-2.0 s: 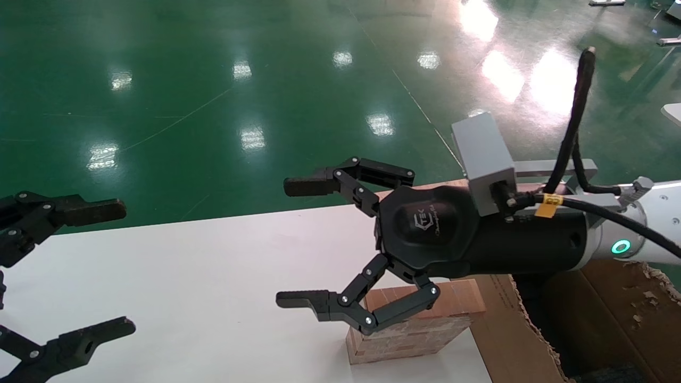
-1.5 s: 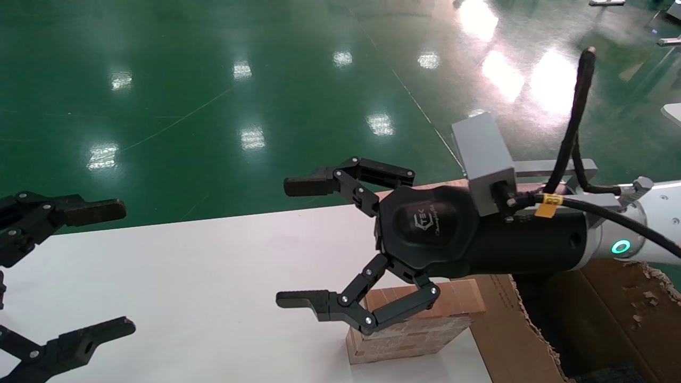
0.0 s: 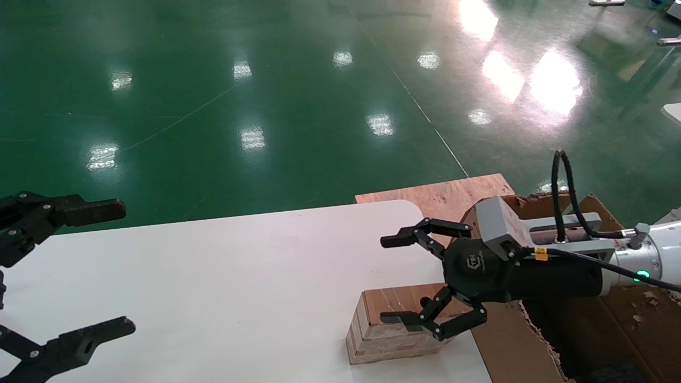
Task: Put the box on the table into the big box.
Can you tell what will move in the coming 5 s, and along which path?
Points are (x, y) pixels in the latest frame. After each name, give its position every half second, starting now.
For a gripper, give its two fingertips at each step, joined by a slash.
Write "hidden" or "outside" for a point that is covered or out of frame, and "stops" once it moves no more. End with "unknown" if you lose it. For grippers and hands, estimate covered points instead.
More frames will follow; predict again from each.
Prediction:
robot's right gripper: (380, 314)/(380, 254) (396, 316)/(396, 262) (405, 334)/(404, 280) (414, 345)/(413, 291) (422, 346)/(420, 294) (421, 334)/(420, 282) (418, 314)/(418, 263) (423, 319)/(421, 268) (425, 316)/(424, 267) (424, 312)/(423, 264) (422, 310)/(421, 267)

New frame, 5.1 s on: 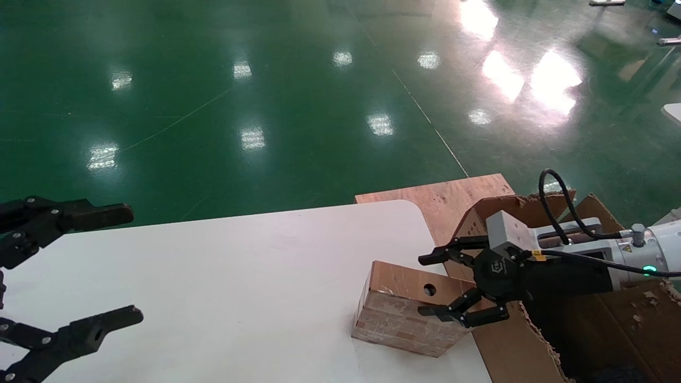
small brown cardboard box with round hole: (415, 309) (415, 306) (408, 213) (467, 169) (574, 202) (656, 234) (638, 248) (635, 263) (637, 290) (628, 299) (624, 302)
robot's left gripper: (63, 314)/(60, 221) (76, 293)/(73, 233) (83, 270)/(82, 250) (84, 262)/(83, 257) stops
robot's right gripper: (421, 309)/(420, 268) (415, 299)/(415, 274) (407, 214)/(411, 194) (551, 73)/(566, 52) (667, 189)/outside outside outside outside outside (668, 282)/outside (670, 280)/outside

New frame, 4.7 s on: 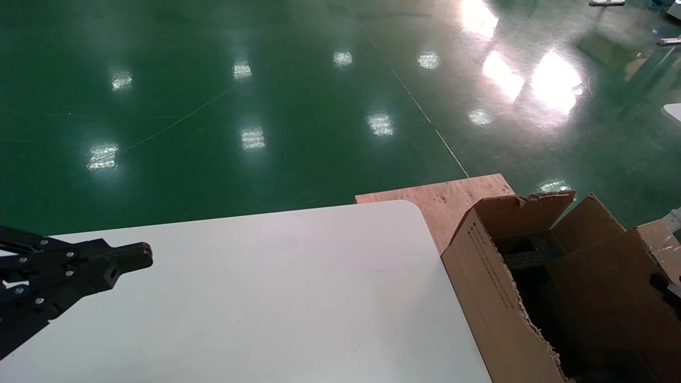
small brown cardboard box with round hole: (623, 297) (625, 305) (626, 306) (630, 305) (634, 296) (633, 297) (628, 306) (624, 313) (622, 315) (620, 317) (616, 317)
robot's right gripper: (663, 279)/outside (675, 281)/outside (676, 283)/outside outside outside (680, 276)/outside (669, 287)/outside (657, 296)/(675, 293) (644, 302)/(662, 299) stops

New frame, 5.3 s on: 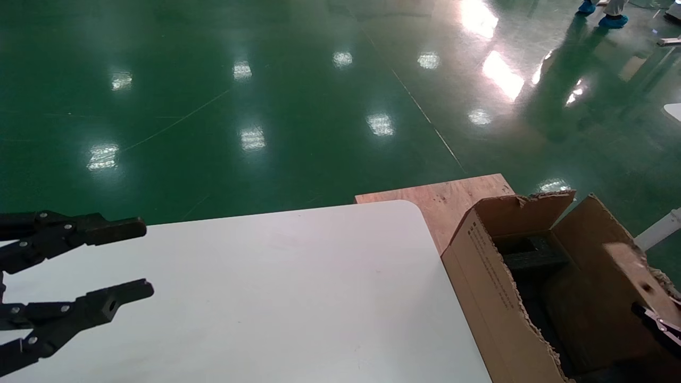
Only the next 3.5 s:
small brown cardboard box with round hole: (613, 316) (569, 338) stops
robot's left gripper: (81, 278)/(79, 242) (70, 304)/(66, 226) (59, 318)/(56, 218) stops
robot's right gripper: (640, 306)/(659, 303) (636, 309)/(667, 304) (622, 279)/(662, 266) (558, 213)/(598, 183) (535, 194)/(575, 158) (505, 175)/(536, 123) (419, 191)/(434, 125) (332, 241)/(336, 162)

